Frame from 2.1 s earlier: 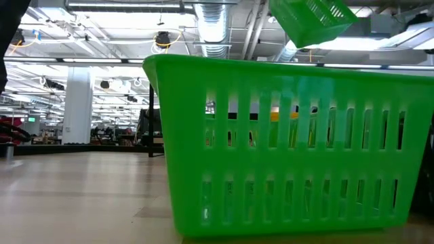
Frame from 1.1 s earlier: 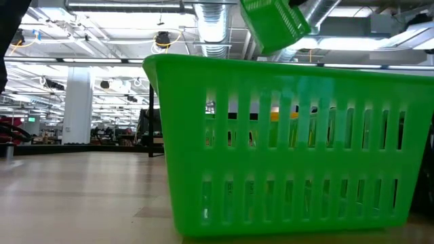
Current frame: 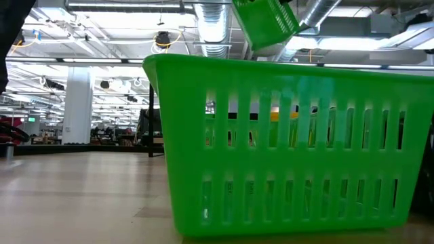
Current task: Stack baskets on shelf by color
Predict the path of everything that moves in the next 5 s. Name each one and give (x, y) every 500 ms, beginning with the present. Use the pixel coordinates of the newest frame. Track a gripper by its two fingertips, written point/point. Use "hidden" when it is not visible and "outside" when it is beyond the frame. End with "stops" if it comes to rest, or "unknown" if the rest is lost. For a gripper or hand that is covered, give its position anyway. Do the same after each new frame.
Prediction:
green slotted plastic basket: (265, 18) (259, 11) (237, 15) (213, 26) (199, 39) hidden hidden (195, 110) (194, 117) (193, 123) (193, 123)
robot's left gripper: outside (244, 0)/(244, 0) outside (211, 32)/(211, 32) (197, 54)/(197, 54) (198, 91)/(198, 91) (196, 94)/(196, 94) (196, 108)/(196, 108) (195, 111)/(195, 111) (195, 112)/(195, 111) (201, 85)/(203, 80)
robot's right gripper: (280, 2)/(280, 2) outside outside outside outside outside outside outside outside outside outside

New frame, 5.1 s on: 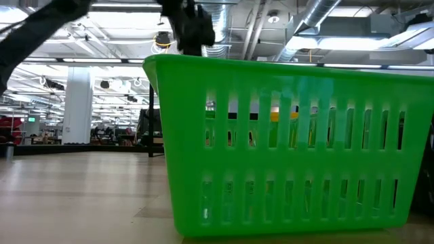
yellow slotted plastic basket: hidden hidden hidden hidden hidden hidden hidden hidden hidden (234, 145) (213, 145)
robot's left gripper: (201, 69)/(202, 63) outside (243, 13)/(242, 1) (257, 55)/(256, 50) (259, 91)/(257, 88) (240, 109)/(230, 111) (262, 104)/(249, 110) (261, 117)/(249, 122) (276, 120)/(265, 125) (263, 126)/(263, 126) (263, 71)/(263, 71)

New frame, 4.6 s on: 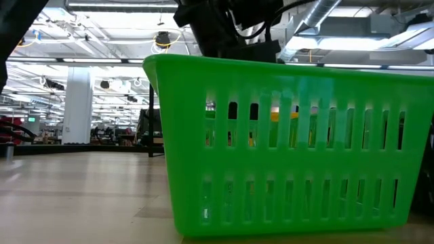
yellow slotted plastic basket: (234, 145) (208, 145) (181, 145) (155, 145) (155, 145) (162, 142) (172, 139) (182, 136) (193, 76) (203, 21) (203, 0)
robot's left gripper: (258, 127)/(258, 127) (261, 55)/(260, 55) (232, 53)/(232, 53) (212, 89)/(212, 89) (209, 90)/(209, 89) (193, 125)/(187, 122) (195, 139)/(189, 137) (203, 124)/(203, 124) (216, 50)/(216, 50) (202, 8)/(202, 8) outside

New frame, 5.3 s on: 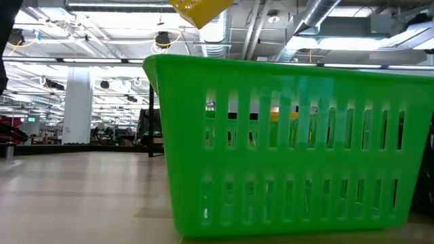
yellow slotted plastic basket: (201, 1) (199, 0) (204, 5) (213, 10) (228, 16) (243, 21) hidden hidden hidden (285, 95) (286, 112)
robot's right gripper: outside outside outside (229, 1)/(229, 2) (234, 11)/(235, 11) (246, 24)/(247, 24) (287, 21)/(287, 22) (298, 58)/(298, 58) (282, 85)/(282, 85) (289, 96)/(289, 96) (290, 109)/(290, 109)

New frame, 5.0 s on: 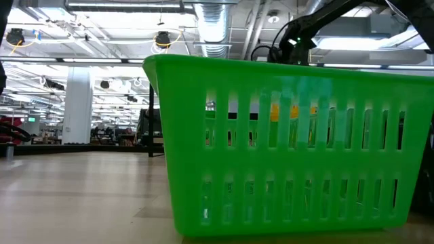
yellow slotted plastic basket: (286, 112) (285, 118) (286, 120) (287, 122) stops
robot's left gripper: outside outside outside outside outside outside (208, 52)/(214, 41) (213, 58)/(221, 45) (211, 54)/(215, 42) (223, 69)/(226, 54) (207, 104)/(208, 90)
robot's right gripper: (290, 109)/(290, 109) (287, 113)/(286, 114) (285, 113)/(284, 114) (285, 114)/(284, 116) (287, 90)/(286, 89) (298, 12)/(298, 16) outside outside outside outside outside

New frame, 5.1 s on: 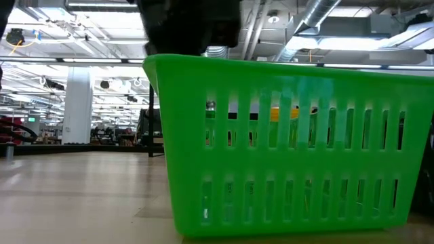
green slotted plastic basket: (292, 146) (297, 144) (289, 115) (253, 43) (213, 5) (205, 33) (194, 72) (191, 91) (189, 105) (190, 105) (190, 110)
robot's left gripper: (209, 113)/(210, 98) (216, 125)/(220, 110) (212, 154)/(215, 149) (219, 61)/(219, 61) (193, 7)/(193, 7) (194, 37)/(194, 37) (190, 85)/(190, 85) (189, 105)/(189, 105) stops

